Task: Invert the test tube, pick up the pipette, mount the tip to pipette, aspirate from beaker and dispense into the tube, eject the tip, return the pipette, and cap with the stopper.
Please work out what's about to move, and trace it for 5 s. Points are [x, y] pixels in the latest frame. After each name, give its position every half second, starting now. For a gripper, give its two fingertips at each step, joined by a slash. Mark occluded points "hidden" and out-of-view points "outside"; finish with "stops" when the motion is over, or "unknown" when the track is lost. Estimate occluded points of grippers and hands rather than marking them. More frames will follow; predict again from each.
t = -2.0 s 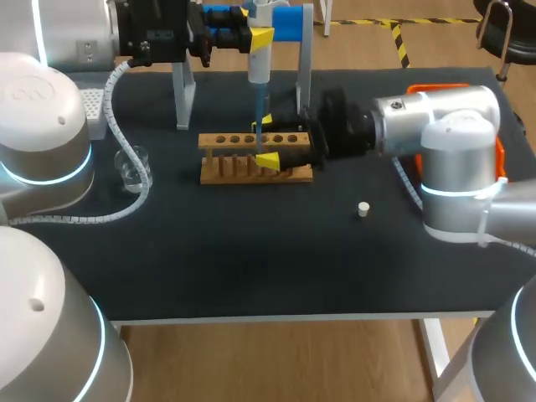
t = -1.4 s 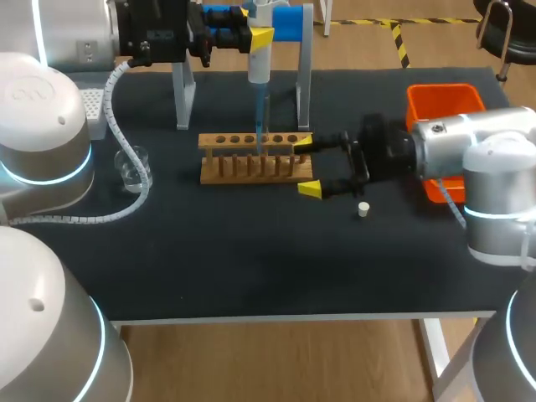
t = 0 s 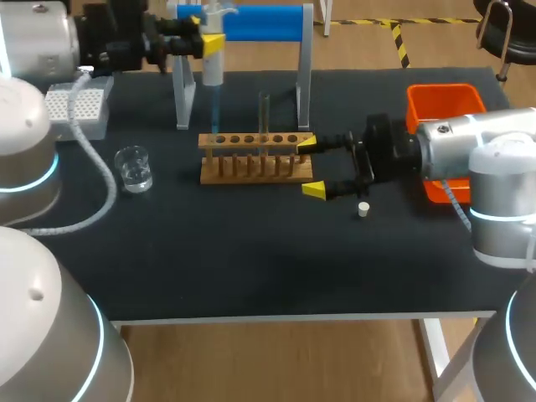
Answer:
white pipette with blue tip: [214, 58] [143, 59] [106, 68] stops
robot's left gripper: [219, 28]/[224, 36] [142, 27]/[147, 35] [105, 35]/[110, 43] [106, 42]/[111, 49] stops
robot's right gripper: [299, 187]/[294, 152] [299, 187]/[294, 152] [299, 187]/[294, 152] [299, 187]/[294, 152] [299, 187]/[294, 152] [299, 187]/[294, 152] [299, 188]/[293, 153] [253, 198]/[252, 162] [206, 202]/[210, 167] [186, 209]/[196, 175] [166, 208]/[180, 175]

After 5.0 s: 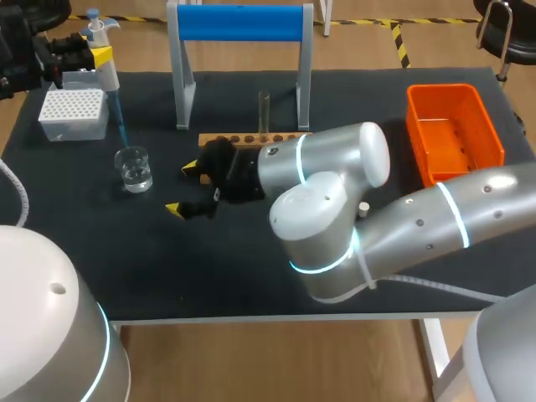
white pipette with blue tip: [107, 71] [107, 71] [107, 71] [107, 71] [109, 78] [111, 84] [113, 91] [115, 96] [116, 100] stops
robot's left gripper: [106, 41]/[111, 48] [106, 41]/[111, 49] [106, 41]/[111, 49] [106, 41]/[111, 49] [104, 45]/[110, 52] [109, 54]/[114, 61] [112, 63]/[117, 69] [113, 68]/[117, 74] [117, 73]/[122, 80] stops
robot's right gripper: [166, 208]/[180, 175] [158, 203]/[174, 170] stops

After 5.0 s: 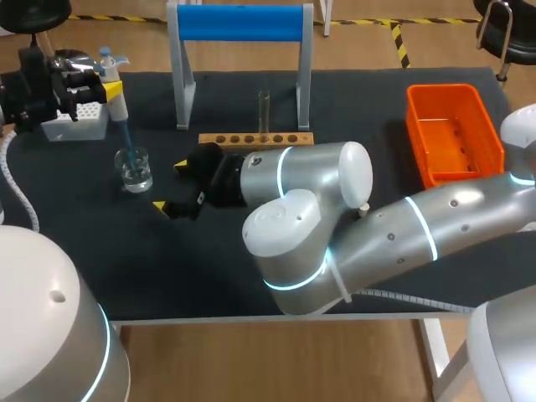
robot's right gripper: [154, 205]/[172, 172] [154, 205]/[172, 172] [152, 204]/[170, 171] [156, 182]/[173, 144] [169, 140]/[187, 100] [173, 99]/[184, 71] [157, 57]/[157, 56] [131, 36]/[131, 36] [109, 38]/[109, 38] [101, 43]/[101, 43] [94, 42]/[94, 42]

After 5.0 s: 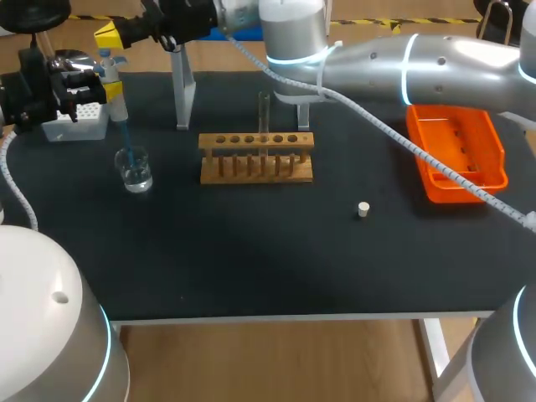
robot's right gripper: [94, 42]/[94, 42] [92, 43]/[92, 43] [94, 47]/[93, 47] [93, 49]/[93, 49] [95, 56]/[95, 56] [97, 59]/[97, 59] [103, 49]/[98, 38] [169, 61]/[157, 32] [240, 80]/[232, 51] [272, 103]/[270, 74] [271, 109]/[271, 80]

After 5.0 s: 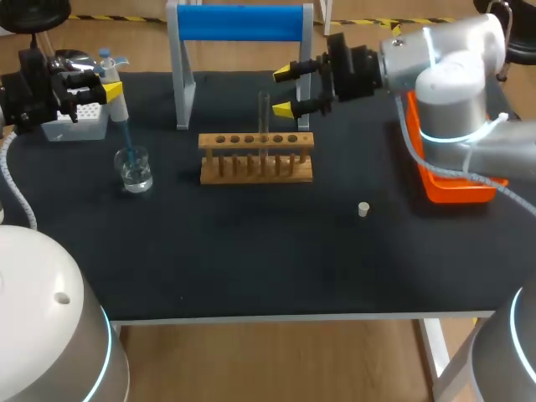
white pipette with blue tip: [116, 104] [116, 104] [116, 104] [116, 104] [116, 104] [116, 104] [115, 102] [115, 91] [117, 75] [145, 41] [189, 19]
robot's left gripper: [116, 76]/[121, 83] [116, 76]/[121, 83] [116, 76]/[121, 83] [116, 76]/[121, 83] [116, 76]/[121, 83] [116, 76]/[121, 83] [116, 76]/[121, 83] [114, 71]/[119, 78] [115, 47]/[121, 55] [147, 4]/[151, 13] outside
robot's right gripper: [271, 109]/[271, 80] [262, 118]/[261, 89] [253, 128]/[250, 99] [249, 134]/[246, 104] [251, 134]/[249, 104] stops

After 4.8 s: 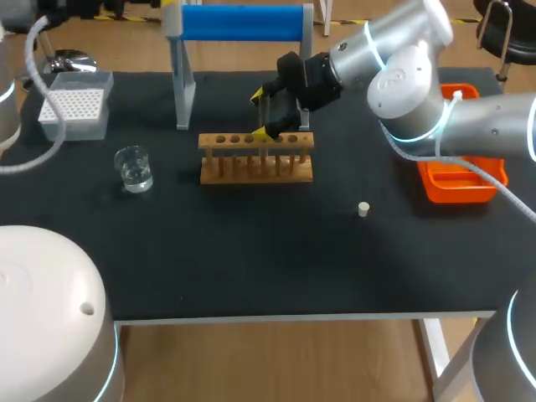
white pipette with blue tip: [173, 23] [214, 13] [243, 13] [251, 13] [251, 13] [253, 13] [257, 14] [261, 17] [263, 20] [262, 22] [258, 23]

